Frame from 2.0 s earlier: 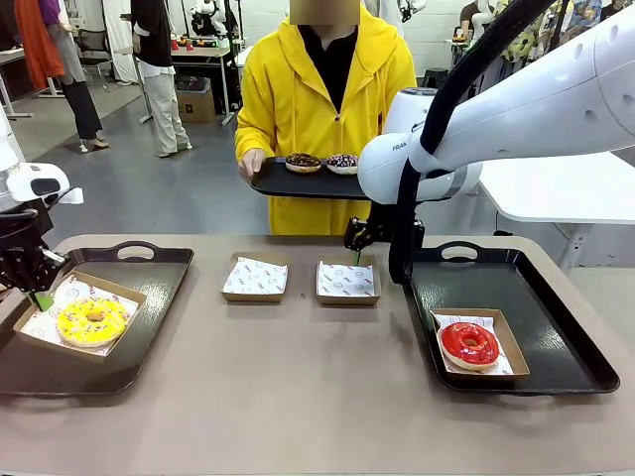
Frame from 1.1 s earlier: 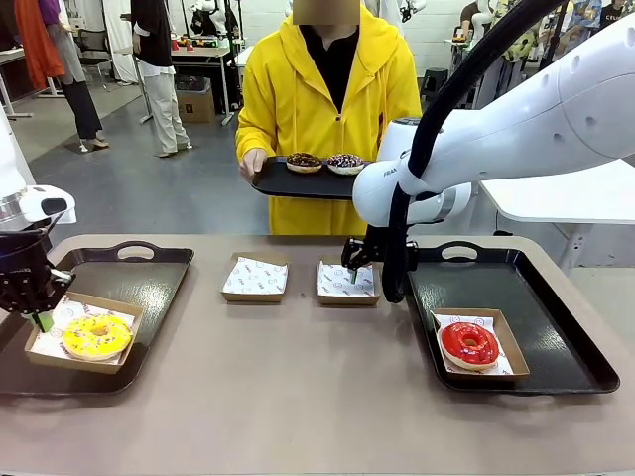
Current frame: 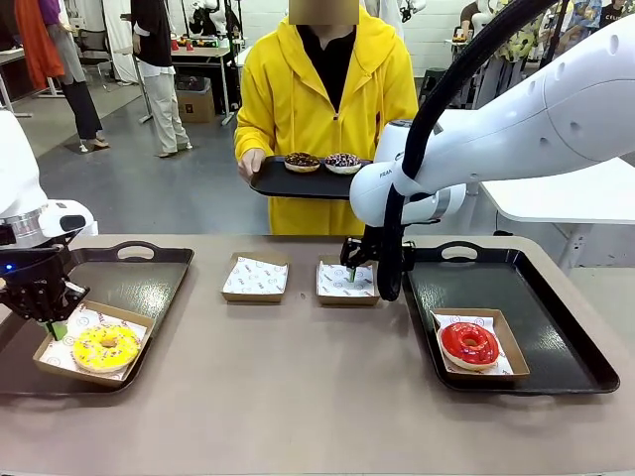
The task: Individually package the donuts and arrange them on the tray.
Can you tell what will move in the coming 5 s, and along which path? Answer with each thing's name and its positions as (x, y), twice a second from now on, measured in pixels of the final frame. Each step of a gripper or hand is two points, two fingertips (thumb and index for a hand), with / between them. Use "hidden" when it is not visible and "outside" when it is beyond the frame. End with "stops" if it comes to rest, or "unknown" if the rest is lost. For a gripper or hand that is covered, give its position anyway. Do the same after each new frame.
paper-lined cardboard box: (348, 281) (347, 281) (346, 281) (344, 280) (343, 246) (342, 204) (339, 215) (337, 206) stops
chocolate donut with pink and white sprinkles: (342, 163) (342, 162) (342, 162) (343, 162) (343, 162) (342, 162) (342, 163) (340, 164) (337, 145) (328, 178) (340, 205)
hand on the left: (255, 170)/(251, 181) (255, 169)/(251, 181) (255, 169)/(251, 181) (256, 168)/(252, 179) (258, 161)/(252, 175) (261, 152)/(252, 170) (325, 161)/(348, 154) (334, 167)/(354, 162) (327, 149)/(350, 147) (319, 183)/(338, 175) (325, 205)/(342, 197)
robot's left gripper: (59, 337)/(58, 337) (67, 337)/(52, 336) (79, 334)/(38, 332) (86, 327)/(36, 327) (53, 291)/(17, 308) outside outside outside stops
robot's right gripper: (383, 285)/(358, 283) (377, 286)/(364, 285) (371, 286)/(370, 286) (371, 283)/(370, 283) (380, 250)/(379, 250) (374, 207)/(374, 207) (371, 217)/(370, 217) (369, 209)/(368, 209) stops

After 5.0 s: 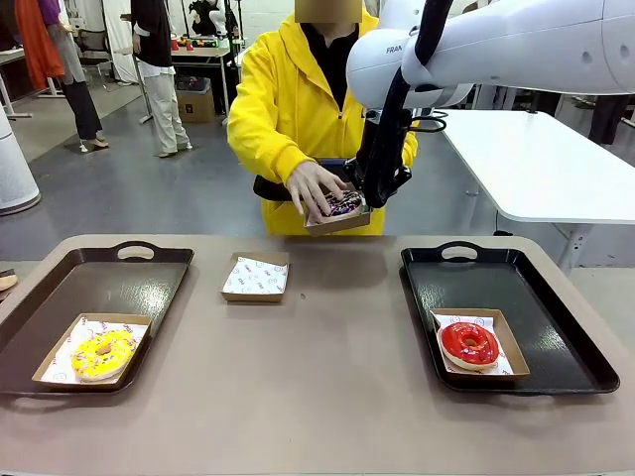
paper-lined cardboard box: (337, 209) (337, 209) (367, 200) (456, 197) (486, 218) (485, 226) (485, 227) (484, 230) (480, 244) (473, 254) (469, 262)
chocolate donut with pink and white sprinkles: (340, 205) (339, 205) (363, 198) (447, 198) (477, 221) (476, 228) (476, 229) (475, 232) (471, 246) (463, 257) (461, 264)
chocolate donut with golden sprinkles: (305, 173) (293, 170) (281, 170) (279, 172) (285, 171) (294, 169) (300, 169) stops
small black tray without handles: (323, 180) (313, 183) (301, 186) (300, 186) (306, 186) (316, 184) (322, 183) stops
hand on the left: (325, 205)/(342, 197) (267, 185)/(267, 190) (234, 179)/(228, 189) (231, 182)/(225, 191) (238, 181)/(232, 191) (249, 179)/(243, 189) (254, 178)/(250, 188) stops
hand on the right: outside outside (363, 183)/(375, 189) (361, 187)/(374, 191) (368, 187)/(380, 191) (377, 185)/(389, 189) (383, 186)/(395, 189) stops
robot's left gripper: outside outside outside (36, 190)/(11, 232) (129, 222)/(87, 245) (159, 246)/(116, 261) (155, 244)/(112, 259) (168, 237)/(124, 250) (213, 220)/(171, 221) (227, 239)/(187, 237) (230, 246)/(191, 244)
robot's right gripper: (369, 209)/(369, 209) (369, 209)/(369, 209) (390, 199)/(389, 199) (500, 197)/(500, 197) (516, 221)/(515, 221) (514, 226)/(513, 226) (514, 225)/(513, 225) (513, 228)/(513, 228) (509, 245)/(508, 245) (499, 255)/(499, 254) (493, 266)/(492, 266)

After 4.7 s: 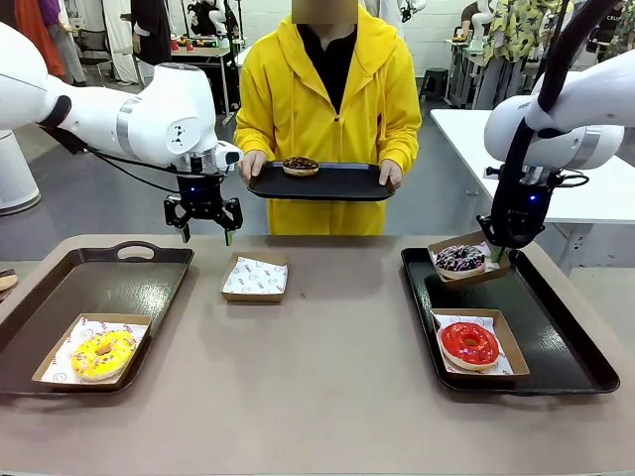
paper-lined cardboard box: (469, 258) (469, 265) (470, 269) (473, 269) (475, 272) stops
paper-lined cardboard box: (256, 278) (256, 278) (256, 278) (256, 278) (256, 278) (253, 277) (251, 277) (252, 275) (258, 242) (266, 194) (269, 189)
chocolate donut with pink and white sprinkles: (460, 261) (461, 266) (463, 270) (466, 270) stops
hand on the left: (254, 175)/(249, 184) (254, 175)/(249, 184) (254, 175)/(249, 184) (254, 175)/(249, 184) (255, 175)/(250, 184) (257, 174)/(251, 183) (259, 173)/(251, 181) (261, 171)/(250, 178) (272, 165)/(274, 167) (291, 162)/(312, 160) (296, 165)/(319, 163)
robot's left gripper: (228, 243)/(189, 241) (232, 249)/(194, 246) (234, 256)/(195, 253) (240, 266)/(201, 264) (230, 280)/(216, 279) (225, 281)/(225, 281) (227, 281)/(226, 281) (226, 280)/(226, 280) (229, 233)/(228, 233) (237, 191)/(237, 191) (239, 187)/(238, 187)
robot's right gripper: (495, 260)/(495, 260) (494, 267)/(493, 267) (497, 270)/(496, 270) (500, 271)/(499, 271) (515, 273)/(490, 270) (523, 272)/(485, 268) (525, 272)/(484, 268) (526, 271)/(485, 267) (563, 246)/(527, 227) outside outside

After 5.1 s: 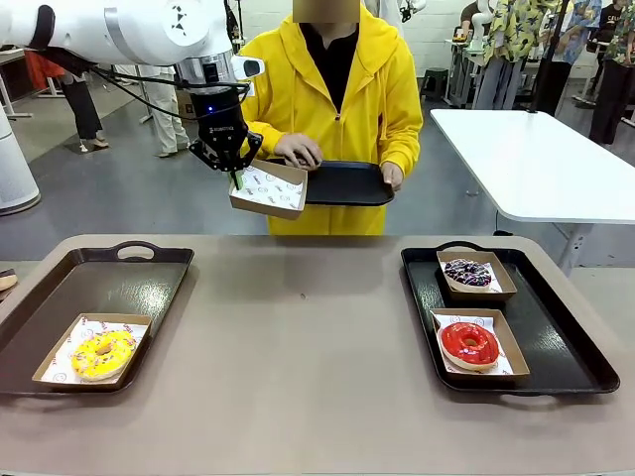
paper-lined cardboard box: (269, 188) (269, 190) (269, 191) (269, 193) (269, 191) (247, 177) (202, 197) (151, 226) (110, 251) (107, 257) (103, 263)
chocolate donut with golden sprinkles: (302, 162) (289, 172) (278, 182) (274, 192) (276, 192) (255, 179) (210, 200) (160, 230) (119, 255) (115, 261) (110, 267)
small black tray without handles: (322, 182) (322, 182) (322, 183) (319, 184) (312, 191) (303, 194) (314, 192) (328, 189) (348, 184) (384, 169) (421, 155)
hand on the left: (297, 165)/(319, 163) (274, 174)/(292, 178) (254, 181)/(269, 189) (255, 167)/(271, 172) (241, 177)/(239, 185) (235, 185)/(229, 195) (247, 187)/(242, 197) (263, 188)/(259, 199) (288, 187)/(283, 198) (346, 178)/(341, 186) (405, 168)/(399, 174)
hand on the right: (386, 181)/(396, 189) (387, 181)/(396, 189) (386, 181)/(395, 189) (383, 183)/(392, 190) (376, 189)/(385, 197) (369, 192)/(378, 200) (378, 186)/(385, 193) (391, 178)/(395, 185) (403, 168)/(406, 174) (416, 152)/(422, 157) (429, 136)/(438, 140)
robot's left gripper: (239, 187)/(238, 187) (239, 187)/(238, 187) (239, 187)/(238, 187) (239, 187)/(238, 187) (239, 187)/(238, 187) (223, 175)/(223, 175) (113, 176)/(112, 176) (81, 237)/(80, 237) (79, 245)/(78, 245) (79, 246)/(78, 246) (67, 257)/(67, 257)
robot's right gripper: outside (621, 266)/(624, 230) (626, 268)/(630, 231) stops

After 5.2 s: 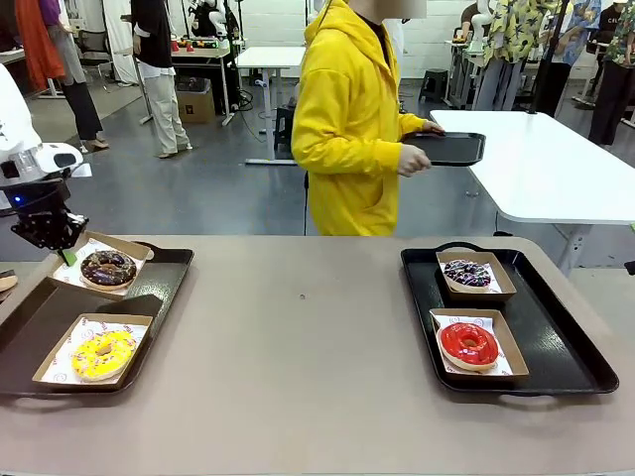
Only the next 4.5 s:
paper-lined cardboard box: (101, 265) (105, 271) (108, 277) (106, 284) stops
chocolate donut with golden sprinkles: (108, 270) (112, 275) (116, 281) stops
small black tray without handles: (436, 149) (475, 151) (514, 153) (533, 163) (538, 177) (541, 178) stops
hand on the left: (429, 164)/(422, 170) (483, 168)/(477, 174) (537, 173)/(532, 178) (546, 179)/(554, 185) (556, 193)/(568, 205) stops
hand on the right: (435, 130)/(444, 133) (457, 131)/(466, 132) (480, 133)/(487, 131) (501, 140)/(511, 136) (507, 154)/(520, 150) (505, 159)/(521, 148) stops
robot's left gripper: (71, 263)/(70, 263) (79, 276)/(78, 276) (87, 273)/(70, 274) (89, 272)/(69, 272) (96, 261)/(56, 262) (83, 238)/(47, 252) outside outside stops

